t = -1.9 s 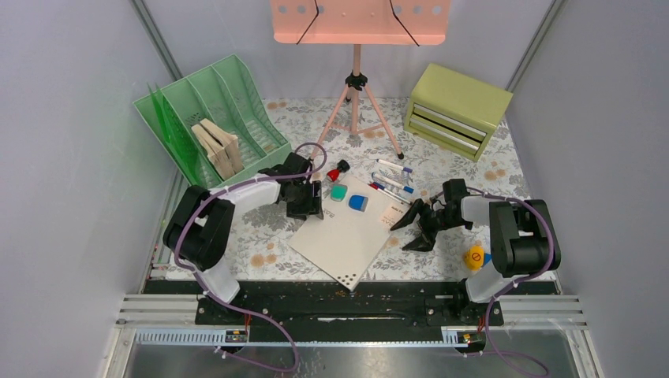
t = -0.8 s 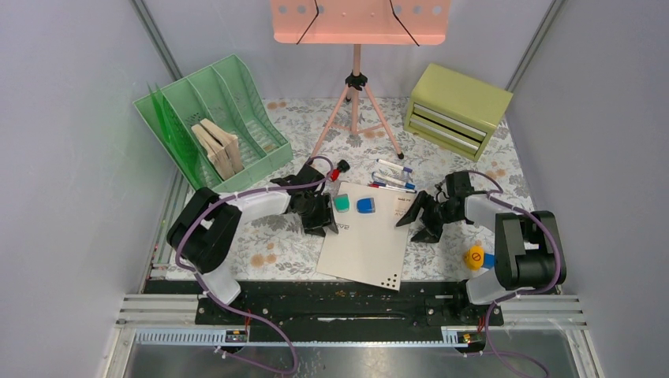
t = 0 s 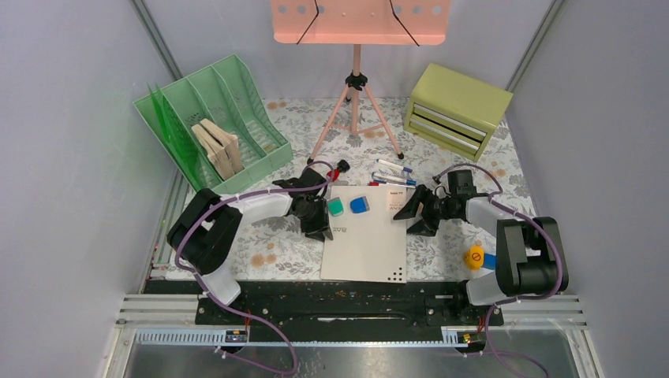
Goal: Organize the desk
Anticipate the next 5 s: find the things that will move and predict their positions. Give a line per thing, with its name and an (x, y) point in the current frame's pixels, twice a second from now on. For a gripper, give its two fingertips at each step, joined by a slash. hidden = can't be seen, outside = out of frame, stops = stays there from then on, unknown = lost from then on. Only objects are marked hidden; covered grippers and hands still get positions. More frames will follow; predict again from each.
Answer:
cream A4 folder: (366, 233) (374, 243) (375, 245) (375, 244) (371, 247) (367, 251) (366, 251) (366, 243) (369, 222) (375, 205) (363, 189)
small green block: (336, 207) hidden hidden (324, 223) (323, 224) (321, 226) (319, 225) (319, 223) hidden (314, 226) (314, 226)
small blue block: (359, 206) (344, 217) (340, 219) (340, 219) (339, 220) (339, 220) (338, 219) (334, 215) (328, 209) (326, 209) hidden
robot's left gripper: (327, 241)/(333, 239) (329, 257)/(336, 256) (328, 265)/(338, 263) (324, 272)/(340, 267) (330, 279)/(342, 274) (323, 285)/(333, 281) (322, 289)/(332, 285) (321, 289)/(330, 287) (323, 267)/(339, 267) (317, 228)/(338, 229) (304, 217)/(320, 207)
robot's right gripper: (393, 217)/(405, 230) (392, 228)/(405, 243) (400, 248)/(420, 262) (403, 253)/(424, 268) (395, 261)/(414, 276) (391, 275)/(411, 288) (386, 276)/(405, 289) (389, 277)/(394, 281) (392, 247)/(396, 250) (400, 231)/(405, 234) (390, 213)/(395, 215)

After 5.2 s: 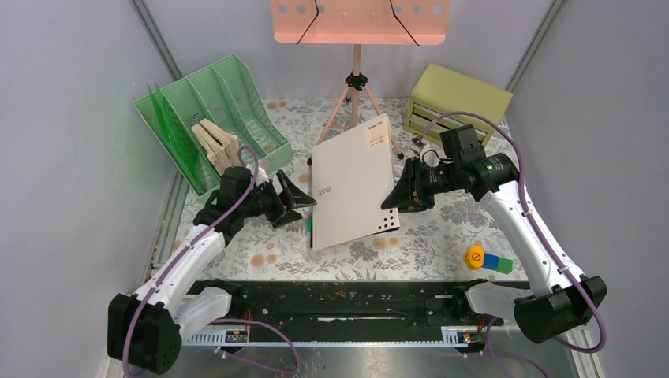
cream A4 folder: (353, 183) (341, 179) (336, 178) (334, 186) (343, 195) (350, 192) (352, 191) (354, 199) (355, 211) (354, 220) (350, 229)
robot's left gripper: (302, 215)/(316, 202) (305, 202)/(312, 189) (309, 186)/(309, 185) (306, 193)/(306, 192) (308, 201)/(308, 200) (320, 198)/(320, 196) (312, 202)/(318, 189) (301, 198)/(310, 186) (303, 198)/(310, 184) (304, 201)/(307, 184) (307, 196)/(307, 189)
robot's right gripper: (382, 207)/(386, 209) (374, 204)/(377, 207) (373, 206)/(376, 209) (368, 200)/(384, 215) (371, 184)/(383, 202) (377, 168)/(378, 174) (378, 167)/(379, 171) (378, 177)/(379, 181) (376, 186)/(377, 189) (375, 195)/(376, 198) (368, 202)/(369, 205)

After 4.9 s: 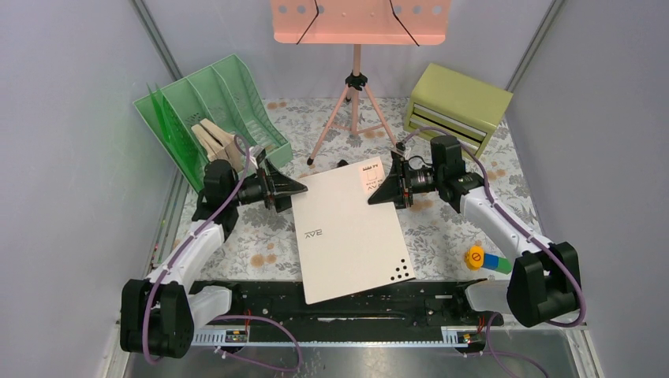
cream A4 folder: (350, 230) (346, 227) (337, 228) (307, 216) (262, 190) (238, 177) (235, 177) (222, 164) (200, 136) (166, 125) (129, 137)
robot's left gripper: (307, 197)/(307, 188) (307, 190)/(307, 189) (303, 191)/(303, 191) (280, 186)/(281, 186) (241, 178)/(242, 178) (208, 172)/(209, 172) (211, 171)/(212, 170) (211, 168)/(212, 168) (186, 132)/(187, 132) (139, 115)/(141, 115) (82, 122)/(84, 121)
robot's right gripper: (368, 202)/(369, 205) (368, 200)/(369, 204) (365, 194)/(373, 207) (377, 195)/(398, 205) (396, 188)/(422, 196) (407, 183)/(435, 193) (410, 179)/(438, 189) (407, 177)/(434, 188) (405, 180)/(432, 191) (405, 179)/(431, 190) (401, 178)/(426, 190)

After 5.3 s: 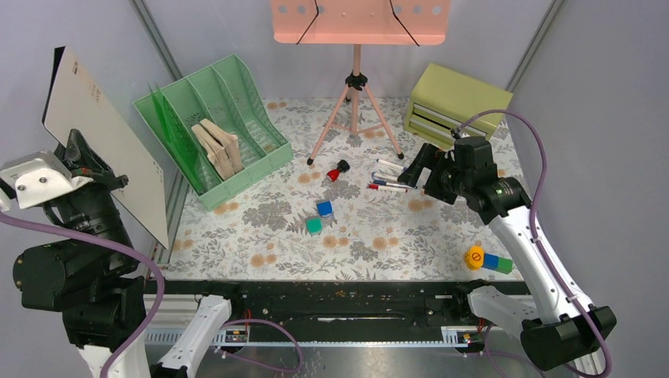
cream A4 folder: (108, 144) (130, 146) (151, 148) (157, 147) (160, 145) (167, 143) (175, 141) (175, 146) (175, 151) (215, 166) (270, 172)
robot's left gripper: (74, 125)/(76, 125) (116, 117)/(117, 117) (133, 107)/(135, 107) (142, 102)/(144, 102) (144, 97)/(145, 97) (154, 93)/(156, 93) (165, 103)/(166, 103) (170, 109)/(171, 109) (167, 116)/(168, 116) (195, 140)/(197, 140) (247, 141)/(247, 141)
robot's right gripper: (399, 178)/(424, 190) (400, 177)/(425, 189) (404, 177)/(430, 189) (407, 179)/(432, 190) (407, 180)/(433, 192) (407, 182)/(433, 194) (407, 183)/(432, 195) (403, 184)/(428, 196) (393, 179)/(416, 189) (387, 170)/(405, 176) (382, 165)/(392, 165)

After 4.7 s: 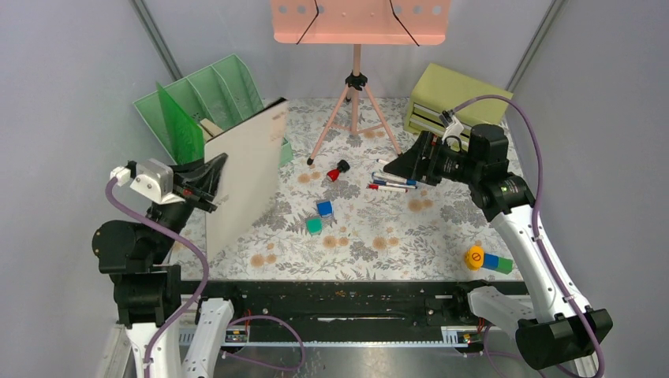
cream A4 folder: (244, 178) (289, 167) (313, 175) (317, 185) (324, 200) (336, 212) (343, 219) (344, 220) (326, 213) (284, 174) (243, 136)
robot's left gripper: (224, 149)/(225, 150) (252, 129)/(252, 129) (274, 130)/(274, 131) (277, 123)/(277, 123) (279, 141)/(287, 146) (293, 161)/(296, 165) (295, 169)/(297, 174) (296, 177)/(297, 178) (291, 186)/(291, 187) (279, 170)/(280, 170) (219, 128)/(220, 128)
robot's right gripper: (385, 167)/(400, 172) (379, 162)/(383, 162) (365, 159)/(364, 160) (365, 153)/(363, 153) (369, 172)/(368, 172) (379, 187)/(380, 185) (382, 195)/(384, 192) (383, 194)/(384, 192) (379, 189)/(391, 183) (384, 180)/(406, 174) (383, 179)/(406, 174)

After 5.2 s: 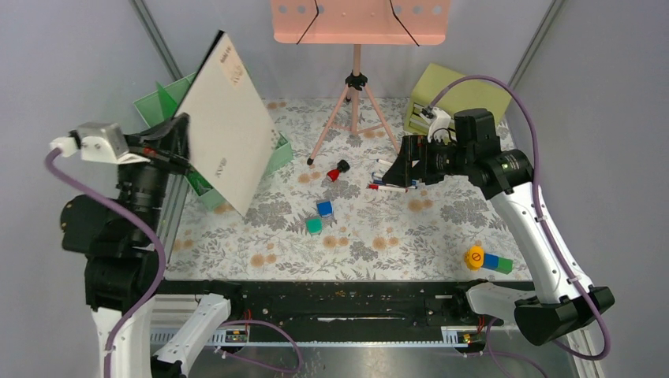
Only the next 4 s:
cream A4 folder: (228, 122) (155, 115) (134, 120) (170, 137) (181, 139) (185, 137) (180, 133) (176, 127) (176, 120)
robot's left gripper: (185, 110)/(186, 111) (109, 91)/(111, 91) (93, 84)/(95, 84) (160, 93)/(162, 93) (172, 99)/(174, 99) (187, 108)/(188, 108) (185, 100)/(186, 100) (182, 95)/(184, 95) (183, 88)/(184, 88)
robot's right gripper: (383, 179)/(405, 175) (381, 182)/(403, 181) (380, 185)/(402, 185) (380, 190)/(402, 189) (380, 192)/(402, 192) (377, 195)/(399, 196) (376, 195)/(398, 197) (377, 200)/(399, 200) (380, 212)/(402, 212)

